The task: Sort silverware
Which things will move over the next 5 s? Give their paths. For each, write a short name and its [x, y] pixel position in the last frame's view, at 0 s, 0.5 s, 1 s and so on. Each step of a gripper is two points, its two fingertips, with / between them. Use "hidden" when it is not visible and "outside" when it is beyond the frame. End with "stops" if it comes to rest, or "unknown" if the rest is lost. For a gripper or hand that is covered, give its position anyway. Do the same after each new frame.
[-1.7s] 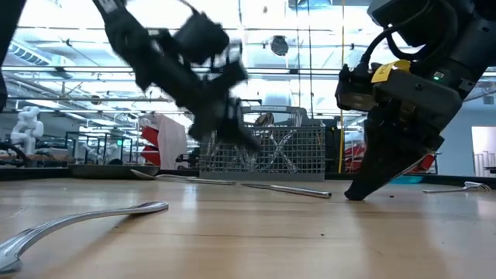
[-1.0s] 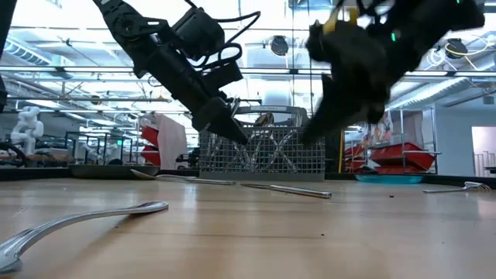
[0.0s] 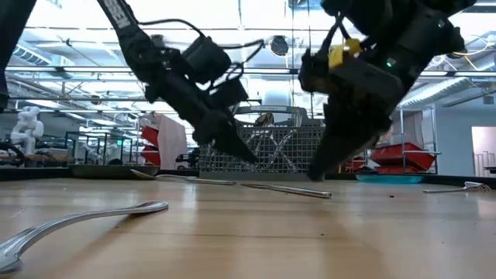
silver table knife: [287, 190] [318, 193] [335, 195] [329, 195] [322, 194] [326, 189] [330, 166] [329, 122] [312, 63] [277, 13] [276, 9]
robot's left gripper: [256, 160]/[256, 160] [256, 187]/[256, 187] [239, 207]/[239, 207] [240, 207]/[240, 207] [238, 207]/[238, 207] [255, 160]/[258, 157] [243, 91]/[247, 86] [241, 70]/[244, 65] outside outside [228, 13]/outside
robot's right gripper: [309, 175]/[309, 175] [371, 207]/[371, 207] [334, 164]/[334, 164] [305, 144]/[313, 146] [310, 217]/[325, 212] [335, 221]/[337, 221] [329, 185]/[331, 186] [306, 129]/[307, 129] [287, 64]/[288, 64] [267, 9]/[268, 10] [267, 5]/[268, 5]

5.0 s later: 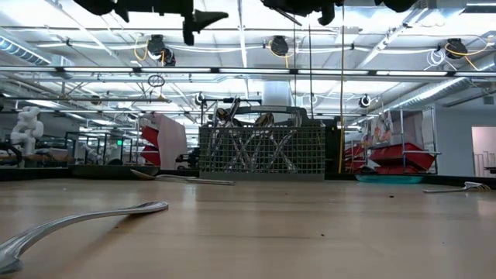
silver table knife: [276, 9] [274, 13] [272, 15] [251, 31] [232, 54] [219, 83] [212, 115] [215, 135] [216, 139] stops
robot's left gripper: [228, 13]/outside [237, 12]/outside [243, 11]/outside [245, 6]/[245, 6] [232, 36]/[232, 36] [207, 64]/[207, 64] [213, 97]/[213, 97] [216, 111]/[223, 107] [191, 65]/[200, 57] [159, 30]/[165, 17] [155, 39]/[161, 26]
robot's right gripper: [267, 5]/[268, 5] [267, 9]/[267, 9] [266, 12]/[267, 12] [266, 12]/[267, 12] [273, 8]/[278, 10] outside/[288, 1] [281, 3]/[287, 6] [278, 4]/[287, 7] [261, 44]/[271, 48] [181, 123]/[193, 121] [171, 151]/[185, 150]

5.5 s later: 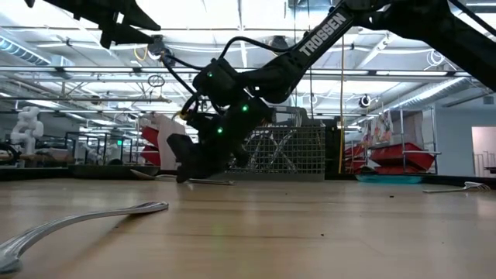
silver table knife: [197, 181] [194, 177] [192, 174] [188, 134] [198, 70] [196, 50] hidden hidden hidden hidden [144, 172]
dark green plate: [114, 171] [114, 171] [114, 171] [114, 171] [114, 171] [114, 171] [119, 172] [126, 172] stops
robot's left gripper: [154, 42]/[160, 29] [152, 61]/[158, 52] [162, 130]/[169, 126] [175, 38]/[180, 24] outside [167, 17]/[173, 3] [176, 35]/[184, 23] [173, 54]/[175, 52] [159, 109]/[153, 109] [156, 149]/[141, 155] [155, 170]/[145, 178]
robot's right gripper: [184, 189]/[197, 188] [192, 189]/[193, 189] [185, 174]/[185, 174] [178, 135]/[179, 135] [193, 56]/[194, 56] [199, 44]/[200, 45] [194, 33]/[195, 34] [189, 40]/[189, 40] outside outside outside

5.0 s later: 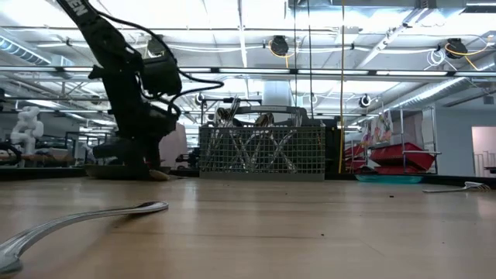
silver table knife: [144, 172] [166, 133] [187, 94] [208, 54] [213, 82] [215, 106] [211, 126] [210, 128] stops
dark green plate: [127, 172] [121, 172] [116, 172] [110, 172] stops
robot's left gripper: [155, 170]/[145, 178] [158, 148]/[158, 149] [198, 17]/[198, 17] [214, 36]/[214, 35] [220, 70]/[221, 70] [226, 106]/[226, 106] [222, 107]/[226, 107] [221, 73]/[226, 72] [194, 42]/[199, 37] [175, 100]/[180, 97] [187, 134]/[193, 130]

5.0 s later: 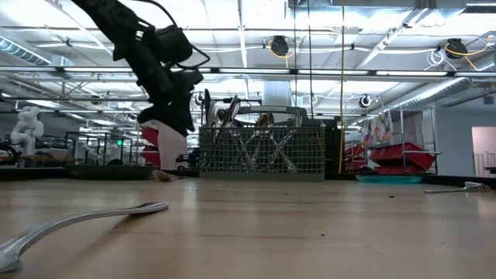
robot's left gripper: [187, 134]/[193, 130] [168, 44]/[170, 30] outside outside outside outside outside outside outside outside outside
robot's right gripper: outside outside outside outside [23, 54]/[23, 54] outside outside outside outside outside outside

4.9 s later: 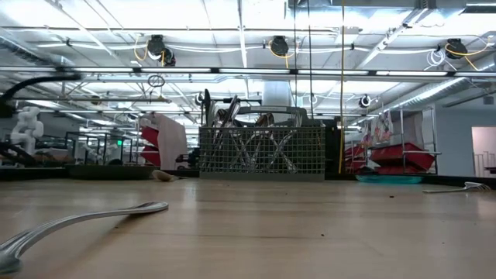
silver fork: hidden [26, 186] [26, 186] [31, 186] [36, 186] [42, 187] [143, 96] [242, 22] [282, 43] [285, 83] [291, 121]
robot's left gripper: outside [120, 152]/[120, 152] [99, 79]/[97, 78] [59, 115]/[35, 109] [53, 177]/[23, 177] [29, 201]/[26, 201] [207, 71]/[207, 71] [239, 18]/[240, 18] [287, 41]/[288, 40] [286, 81]/[287, 81] [290, 119]/[290, 119]

